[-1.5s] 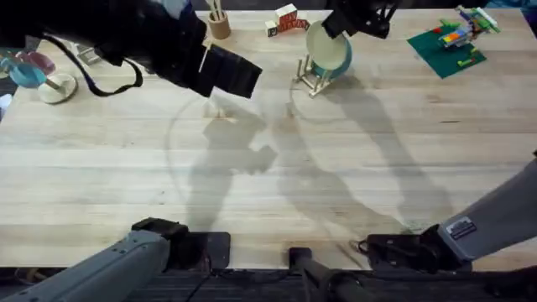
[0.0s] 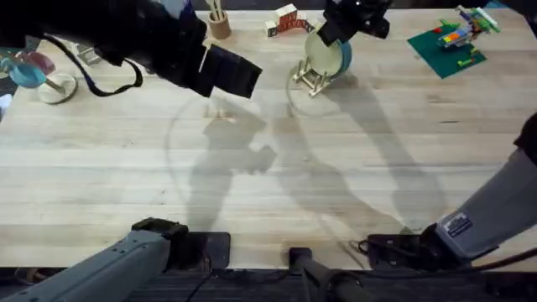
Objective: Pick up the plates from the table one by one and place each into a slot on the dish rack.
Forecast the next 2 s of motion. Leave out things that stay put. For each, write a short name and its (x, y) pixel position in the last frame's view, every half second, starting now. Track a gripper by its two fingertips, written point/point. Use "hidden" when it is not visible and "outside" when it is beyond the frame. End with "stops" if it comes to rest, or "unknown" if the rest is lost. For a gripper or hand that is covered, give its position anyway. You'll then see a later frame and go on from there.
robot's right gripper: (329, 38)/(329, 38) (328, 39)/(330, 37) (335, 25)/(340, 20) (361, 38)/(406, 0) (351, 67)/(393, 42)

